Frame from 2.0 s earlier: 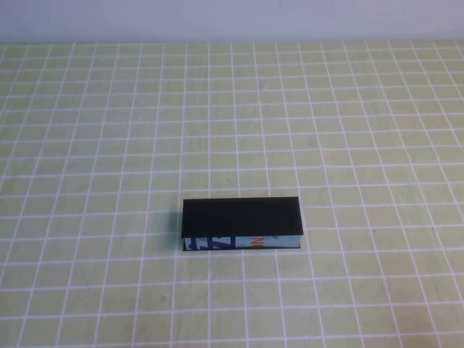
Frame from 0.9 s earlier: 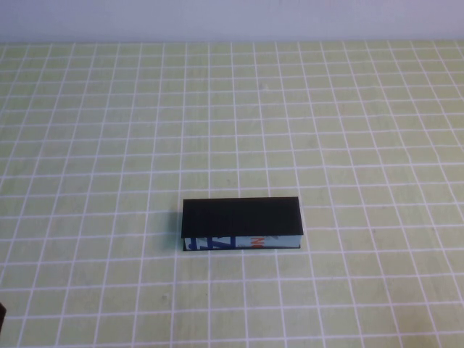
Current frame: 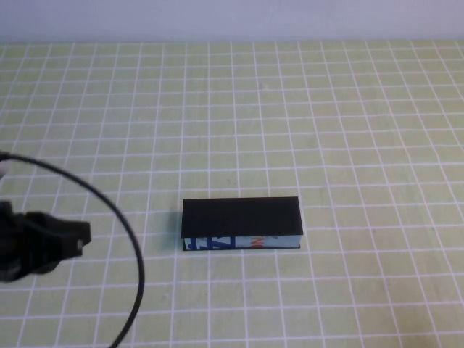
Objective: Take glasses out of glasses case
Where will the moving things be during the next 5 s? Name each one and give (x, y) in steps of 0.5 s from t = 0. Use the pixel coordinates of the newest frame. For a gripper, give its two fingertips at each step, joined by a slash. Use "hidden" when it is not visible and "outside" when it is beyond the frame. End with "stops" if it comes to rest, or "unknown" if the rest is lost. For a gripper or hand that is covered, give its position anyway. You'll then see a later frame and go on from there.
robot's left gripper: (80, 239)/(80, 239) (178, 175)/(178, 175) (198, 185)/(198, 185) (198, 193)/(198, 193) (199, 197)/(199, 197) (199, 196)/(199, 196) (198, 195)/(198, 195) (198, 195)/(198, 195) (199, 197)/(199, 197) (199, 197)/(199, 197) (164, 148)/(164, 148)
robot's right gripper: outside outside outside outside (456, 259)/(456, 259) (296, 235)/(296, 235) (244, 248)/(250, 226) (242, 243)/(245, 220) (242, 236)/(243, 219) (237, 209)/(237, 208) (238, 203)/(238, 202)

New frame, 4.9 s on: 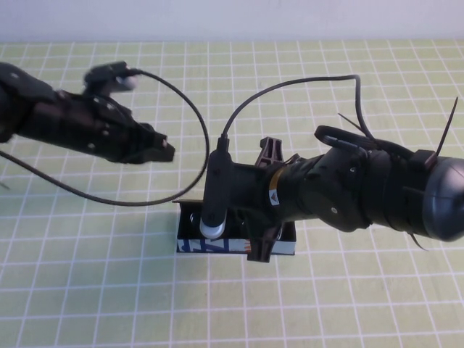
black glasses case with blue patterned sides: (236, 226) (237, 226) (237, 226) (238, 228) (238, 228) (239, 215) (241, 211) stops
black-framed tinted glasses: (237, 227) (237, 227) (237, 227) hidden (239, 229) (239, 229) (239, 231) (239, 232) (239, 232) (241, 221) (244, 207)
robot's left gripper: (173, 157)/(173, 157) (187, 226)/(187, 226) (196, 228)/(196, 228) (196, 227)/(196, 227) (196, 227)/(196, 227) (196, 227)/(196, 227) (196, 227)/(196, 227) (201, 201)/(201, 201) (193, 194)/(193, 194) stops
robot's right gripper: (236, 205)/(237, 204) (238, 203)/(238, 202) (238, 203)/(238, 202) (222, 218)/(226, 211) (237, 238)/(237, 238) (246, 175)/(246, 175) (251, 188)/(251, 188) (240, 198)/(240, 197) (235, 238)/(242, 220) (233, 235)/(239, 217) (236, 229)/(238, 223)

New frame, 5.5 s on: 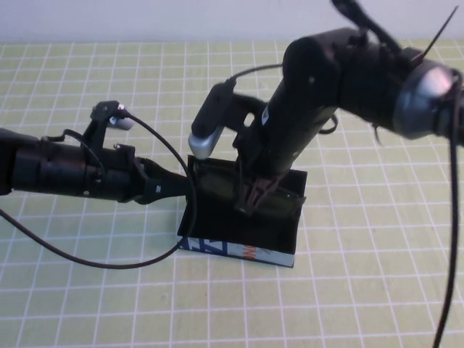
black-framed tinted glasses: (246, 193) (340, 138) (367, 212) (381, 250) (382, 256) stops
robot's left gripper: (189, 188)/(189, 188) (183, 155)/(183, 155) (181, 156)/(181, 156) (179, 154)/(179, 154) (169, 132)/(169, 132) (59, 161)/(59, 161) outside outside stops
robot's right gripper: (241, 189)/(242, 188) (330, 131)/(331, 130) (382, 216)/(384, 216) (367, 232)/(383, 234) (416, 207)/(431, 208) outside outside outside outside outside outside

